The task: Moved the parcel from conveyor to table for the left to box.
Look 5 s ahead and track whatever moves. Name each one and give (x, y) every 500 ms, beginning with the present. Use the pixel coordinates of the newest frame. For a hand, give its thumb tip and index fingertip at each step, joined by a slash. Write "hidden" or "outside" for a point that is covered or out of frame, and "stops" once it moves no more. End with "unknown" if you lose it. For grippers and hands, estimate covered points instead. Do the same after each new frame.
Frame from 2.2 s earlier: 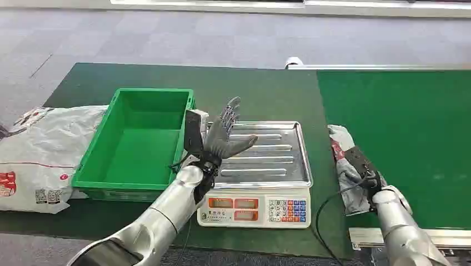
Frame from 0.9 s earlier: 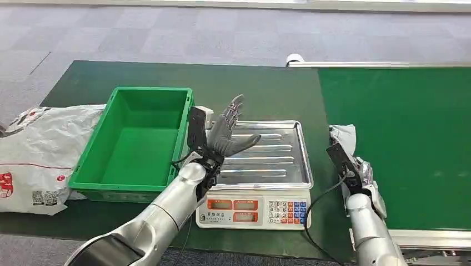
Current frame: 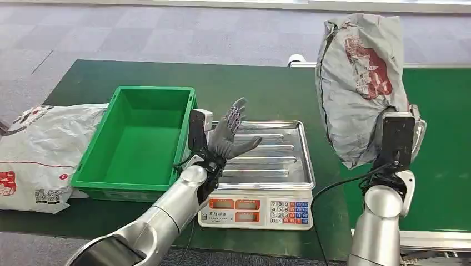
grey parcel with large red print: (363, 90) (326, 90) (279, 109) (258, 123) (252, 125) (248, 133) (246, 136) (245, 134) (239, 133) (227, 122) (213, 97)
grey parcel with small red dot: hidden hidden hidden hidden (468, 146) (466, 149) (465, 152) (464, 154) (463, 158) (462, 161) (460, 164)
left robot hand: (261, 138)/(244, 98) (262, 140)/(246, 98) (252, 131)/(232, 93) (238, 122)/(216, 86) (232, 118)/(205, 80) (247, 135)/(229, 86) (260, 148)/(261, 112) (259, 148)/(279, 146) (252, 153)/(272, 156) (247, 140)/(263, 136) (243, 113)/(256, 100)
right robot hand: (378, 123)/(409, 107) (350, 119)/(375, 99) (303, 128)/(322, 110) (282, 137)/(301, 118) (292, 128)/(315, 106) (303, 114)/(325, 95) (302, 106)/(323, 89) (298, 102)/(318, 84) (294, 93)/(313, 75) (296, 95)/(313, 77) (302, 100)/(320, 85)

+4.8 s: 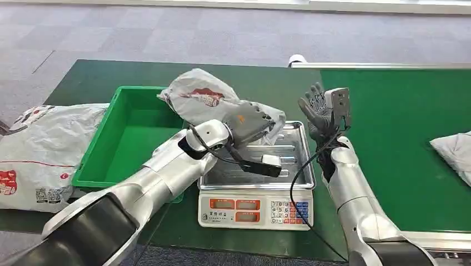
grey parcel with large red print: (219, 106) (204, 84) (169, 93) (132, 113) (119, 120) (117, 124) (118, 125) stops
grey parcel with small red dot: (461, 163) (460, 166) (458, 168) (455, 171) (452, 173) (449, 175) (445, 176) (441, 178) (436, 179) (431, 179) (426, 179)
left robot hand: (247, 121)/(259, 107) (239, 102)/(251, 89) (206, 98)/(215, 86) (170, 103)/(173, 87) (166, 109)/(160, 86) (171, 114)/(157, 83) (176, 115)/(161, 78) (203, 97)/(193, 65) (237, 103)/(220, 66) (237, 109)/(217, 73) (236, 121)/(213, 87)
right robot hand: (300, 99)/(317, 83) (305, 102)/(324, 87) (309, 108)/(328, 92) (315, 115)/(334, 99) (316, 123)/(333, 106) (309, 126)/(327, 106) (308, 123)/(327, 104) (300, 109)/(319, 92) (291, 115)/(310, 98) (284, 121)/(303, 103) (275, 130)/(296, 109)

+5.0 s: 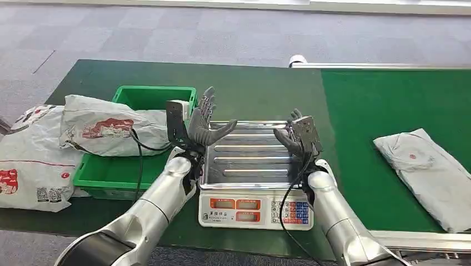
grey parcel with small red dot: (426, 179) (421, 179) (417, 179) (413, 179) (408, 177) (404, 177) (400, 176) (395, 176) (390, 176) (386, 176) (382, 177)
left robot hand: (236, 121)/(213, 87) (238, 123)/(215, 89) (249, 131)/(228, 94) (253, 135)/(235, 96) (255, 140)/(238, 100) (252, 140)/(236, 100) (249, 140)/(234, 100) stops
right robot hand: (275, 130)/(296, 109) (286, 123)/(313, 101) (324, 120)/(361, 101) (367, 140)/(405, 116) (399, 163)/(440, 135) (392, 169)/(428, 148) (385, 175)/(417, 161) (385, 178)/(417, 165) stops

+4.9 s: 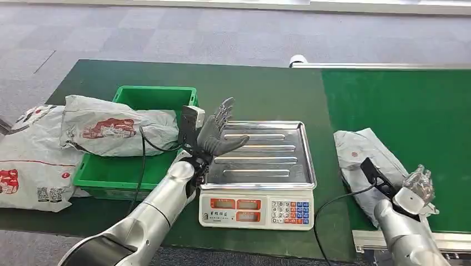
grey parcel with small red dot: (383, 177) (380, 178) (376, 178) (369, 176) (363, 174) (356, 172) (356, 171) (357, 151) (345, 136) (315, 133) (284, 131)
left robot hand: (249, 137)/(233, 98) (249, 137)/(233, 98) (249, 137)/(233, 98) (251, 138)/(235, 97) (253, 138)/(237, 97) (255, 138)/(240, 96) (256, 138)/(242, 97) (251, 136)/(236, 96) (246, 135)/(230, 96) (242, 134)/(225, 96) (238, 133)/(221, 96)
right robot hand: (386, 180)/(420, 165) (386, 180)/(420, 165) (386, 180)/(420, 165) (372, 179)/(403, 165) (358, 177)/(385, 164) (344, 176)/(367, 164) (350, 172)/(374, 164) (362, 154)/(386, 144) (359, 140)/(381, 127) (330, 134)/(350, 120) (302, 129)/(319, 113)

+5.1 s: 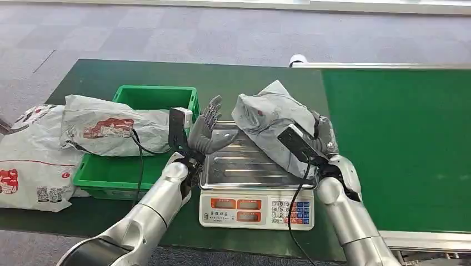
grey parcel with small red dot: (278, 130) (274, 134) (270, 137) (273, 143) (274, 143) (273, 144) (272, 144) (271, 144) (269, 144) (267, 144) (265, 145)
left robot hand: (237, 133)/(220, 96) (238, 134)/(220, 96) (239, 134)/(221, 96) (254, 136)/(236, 93) (270, 148)/(260, 96) (283, 178)/(291, 122) (257, 166)/(286, 130) (231, 155)/(281, 139) (215, 148)/(278, 146) (216, 149)/(276, 150) (217, 150)/(275, 155)
right robot hand: (296, 128)/(313, 112) (292, 134)/(308, 118) (288, 141)/(304, 123) (297, 132)/(313, 107) (320, 129)/(344, 107) (325, 127)/(348, 106) (322, 127)/(342, 105) (319, 127)/(336, 104) (316, 127)/(331, 104) (312, 127)/(327, 104) (309, 127)/(323, 104)

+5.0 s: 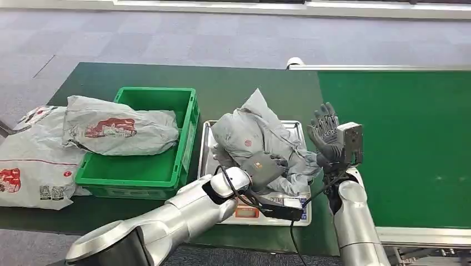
grey parcel with small red dot: (265, 145) (264, 145) (264, 145) (266, 139) (270, 122) (272, 120) stops
steel weighing tray: (255, 153) (255, 152) (255, 152) (254, 145) (255, 129) (257, 124) stops
plain white parcel: hidden hidden hidden hidden hidden hidden hidden hidden (470, 154) (468, 167) (466, 179)
left robot hand: (217, 150)/(275, 155) (217, 150)/(276, 156) (217, 150)/(276, 157) (225, 144)/(277, 147) (243, 132)/(281, 115) (242, 128)/(283, 110) stops
right robot hand: (309, 127)/(323, 104) (310, 127)/(323, 105) (310, 128)/(324, 106) (314, 127)/(327, 108) (323, 125)/(333, 108) (323, 126)/(333, 110) (324, 128)/(334, 113) stops

